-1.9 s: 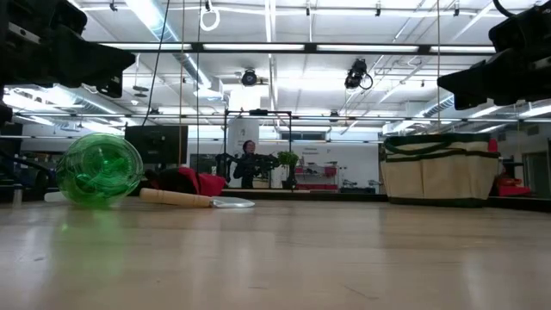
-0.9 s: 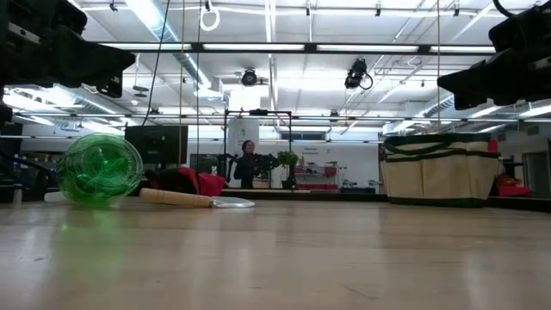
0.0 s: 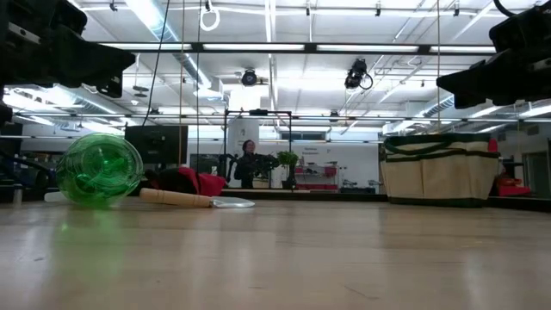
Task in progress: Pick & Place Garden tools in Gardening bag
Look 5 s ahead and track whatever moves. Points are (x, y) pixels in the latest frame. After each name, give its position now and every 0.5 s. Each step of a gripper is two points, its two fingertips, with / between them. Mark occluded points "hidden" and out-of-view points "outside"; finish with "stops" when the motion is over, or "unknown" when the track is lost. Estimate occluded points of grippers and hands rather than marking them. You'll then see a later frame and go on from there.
robot's left gripper: (136, 63)/(132, 60) (136, 63)/(132, 60) (137, 62)/(133, 60) (141, 47)/(138, 44) (135, 6)/(135, 6) outside outside outside outside outside outside

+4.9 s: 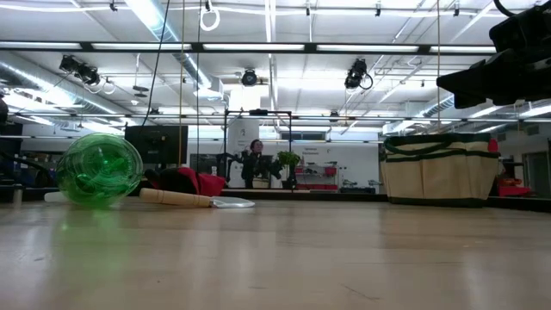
robot's left gripper: outside outside outside (187, 16)/(186, 15) (181, 40)/(179, 37) (170, 71)/(164, 68) (162, 95)/(144, 88) (134, 126)/(104, 117) (116, 140)/(83, 132) (100, 154)/(66, 146) (109, 151)/(80, 143)

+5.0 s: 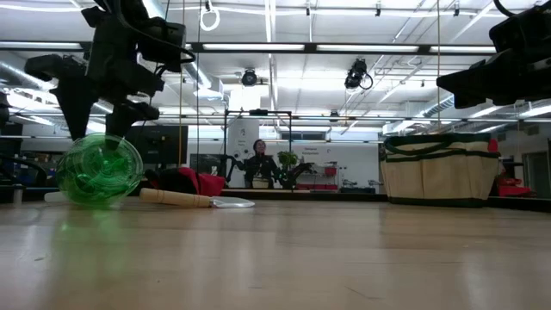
robot's left gripper: (109, 151)/(80, 143) (136, 125)/(138, 118) (127, 123)/(146, 118) (99, 133)/(125, 130) (87, 136)/(113, 132) (95, 138)/(118, 136) (108, 140)/(129, 137) (110, 140)/(131, 137) (118, 141)/(140, 138) (112, 141)/(138, 139) (103, 140)/(135, 140)

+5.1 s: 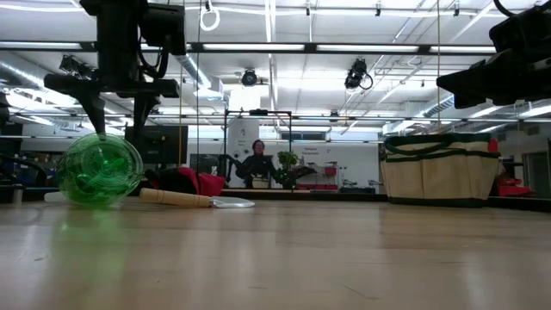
green spray bottle: (99, 171) (99, 171) (99, 171) (97, 171) (94, 171) (89, 171) (82, 171) (83, 166) (98, 150) (136, 121) (183, 108)
robot's left gripper: (103, 140)/(135, 140) (85, 137)/(119, 141) (73, 133)/(111, 136) (58, 157)/(99, 158) (51, 186)/(94, 183) (52, 203)/(95, 197) (60, 201)/(88, 198) (69, 199)/(94, 195) (105, 177)/(126, 173) (154, 139)/(170, 133) (210, 119)/(222, 114)

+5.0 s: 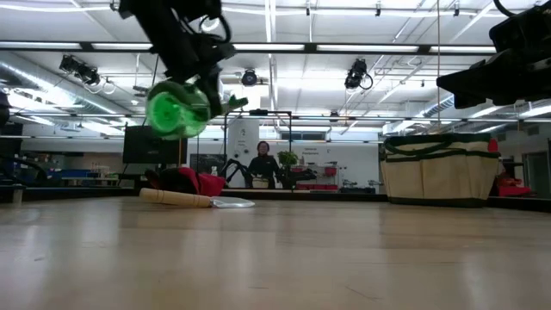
green spray bottle: (183, 108) (236, 87) (257, 53) (257, 37) (255, 28) (254, 25) (254, 25) (254, 24) (254, 21) (256, 14) (257, 11)
robot's left gripper: (210, 119)/(222, 114) (262, 91)/(271, 83) (288, 50)/(293, 39) (297, 27)/(298, 12) (297, 19)/(296, 3) (296, 17)/(296, 1) (296, 17)/(296, 0) (296, 16)/outside (296, 16)/outside (300, 3)/outside outside
robot's right gripper: (439, 83)/(437, 83) (439, 83)/(437, 83) (439, 82)/(437, 83) (439, 82)/(437, 83) (439, 82)/(437, 83) (439, 81)/(437, 82) (436, 60)/(434, 61) (432, 29)/(431, 32) outside outside outside

